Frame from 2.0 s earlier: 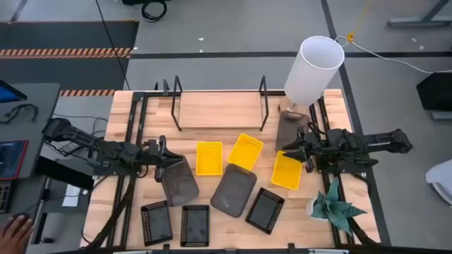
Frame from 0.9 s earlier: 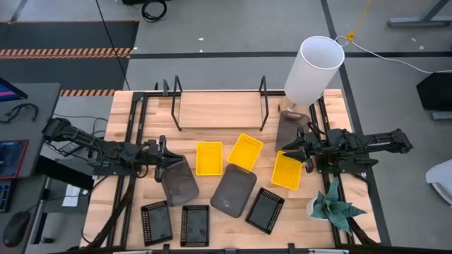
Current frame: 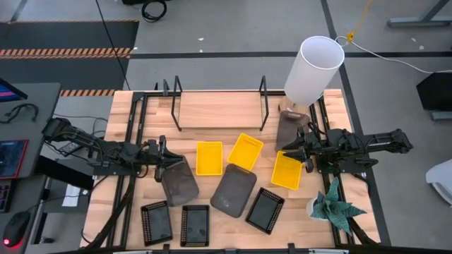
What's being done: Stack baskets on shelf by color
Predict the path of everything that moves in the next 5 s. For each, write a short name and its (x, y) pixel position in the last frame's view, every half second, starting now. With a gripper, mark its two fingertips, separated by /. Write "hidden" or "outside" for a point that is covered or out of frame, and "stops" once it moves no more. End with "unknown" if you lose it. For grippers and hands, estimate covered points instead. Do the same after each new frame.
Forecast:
robot's right gripper: (282, 154)/(281, 149) (282, 154)/(281, 149) (282, 150)/(281, 145) (309, 135)/(306, 128) (288, 121)/(289, 116) (273, 137)/(275, 134) (272, 165)/(272, 161) (263, 190)/(263, 185) (243, 207)/(242, 202) (232, 215)/(232, 210) (230, 222)/(229, 214)

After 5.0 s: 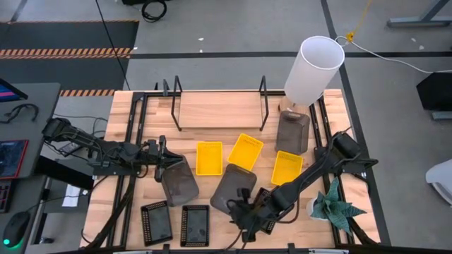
translucent grey basket: (233, 190) (233, 190) (235, 186) (237, 183) (237, 185) (237, 182) (252, 169) (280, 151) (291, 135) (296, 128) (296, 127)
robot's right gripper: (230, 222)/(229, 214) (220, 212)/(221, 202) (222, 210)/(224, 201) (228, 206)/(229, 202) (231, 210)/(231, 210) (229, 209)/(229, 208) (245, 196)/(245, 196) (275, 175)/(275, 174) (285, 158)/(285, 157) (288, 148)/(288, 148) (288, 147)/(288, 147)

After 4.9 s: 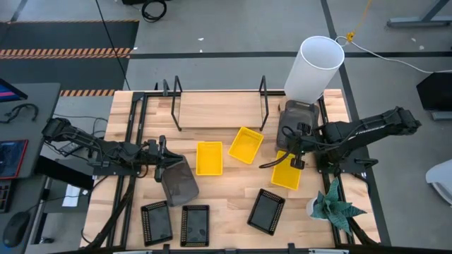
translucent grey basket: (297, 127) (296, 128) (291, 137) (287, 144) (283, 150) stops
translucent grey basket: (292, 133) (292, 133) (290, 141) (286, 148) (283, 152) stops
yellow basket: (287, 170) (287, 170) (282, 181) (279, 190) (276, 196) (275, 198) (275, 198) (275, 198) (278, 199) (276, 197) (259, 183)
black perforated basket: (266, 212) (266, 212) (266, 213) (261, 221) (257, 227) (257, 229) (257, 229) (257, 229) (254, 231) stops
robot's right gripper: (288, 147)/(288, 147) (286, 148)/(286, 148) (279, 158)/(279, 158) (273, 167)/(274, 166) (268, 173)/(270, 168) (263, 181)/(265, 175) (266, 196)/(264, 190) (266, 195)/(262, 190) (267, 192)/(266, 192) (271, 190)/(270, 189) (255, 181)/(255, 180)

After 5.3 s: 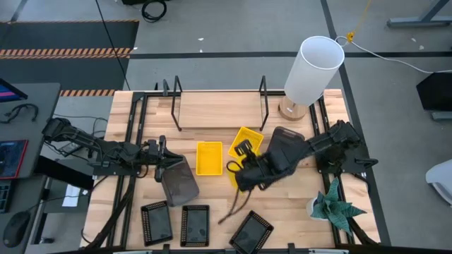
yellow basket: (246, 145) (246, 145) (247, 146) (249, 148) (249, 152) (248, 152) (249, 153) (250, 155) (253, 158) stops
yellow basket: (248, 174) (246, 155) (248, 144) (253, 148) (251, 152) (249, 152) (249, 153) (250, 155) (253, 157) stops
robot's right gripper: (244, 163)/(244, 162) (241, 138)/(241, 138) (241, 137)/(241, 137) (248, 143)/(246, 142) (243, 148)/(238, 144) (243, 151)/(237, 147) (241, 148)/(241, 147) (242, 147)/(242, 147) (246, 152)/(245, 152) (245, 157)/(242, 154) (219, 164)/(215, 158)

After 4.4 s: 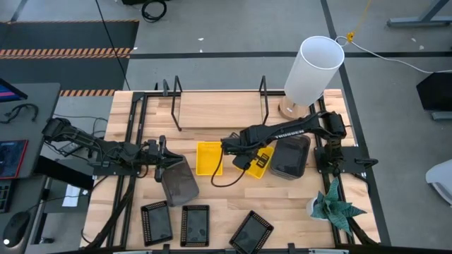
yellow basket: (209, 158) (209, 158) (209, 158) (210, 157) (211, 155) (213, 152) (222, 149) (237, 152) (251, 155) (250, 161) (249, 163)
robot's right gripper: (246, 155)/(244, 154) (231, 163)/(226, 159) (215, 154)/(216, 146) (212, 144)/(214, 133) (212, 144)/(213, 136) (215, 140)/(215, 139) (229, 129)/(230, 128) (252, 131)/(252, 131) (260, 141)/(260, 140) (257, 149)/(258, 147) (251, 149)/(255, 141)

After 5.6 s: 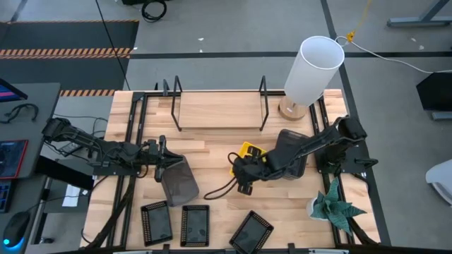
yellow basket: (249, 163) (248, 163) (245, 164) (245, 145) (246, 127) (246, 109) (248, 108) stops
yellow basket: (249, 165) (248, 165) (245, 165) (245, 147) (246, 128) (246, 110) (248, 110) stops
yellow basket: (249, 164) (248, 164) (245, 164) (245, 146) (246, 128) (246, 109) (248, 109) stops
robot's right gripper: (238, 175)/(241, 166) (238, 179)/(240, 170) (242, 182)/(242, 181) (241, 175)/(241, 175) (240, 148)/(240, 147) (242, 126)/(243, 125) (247, 125)/(247, 124) (248, 122)/(249, 117) (246, 122)/(247, 118) (235, 158)/(235, 153) (228, 187)/(228, 181)

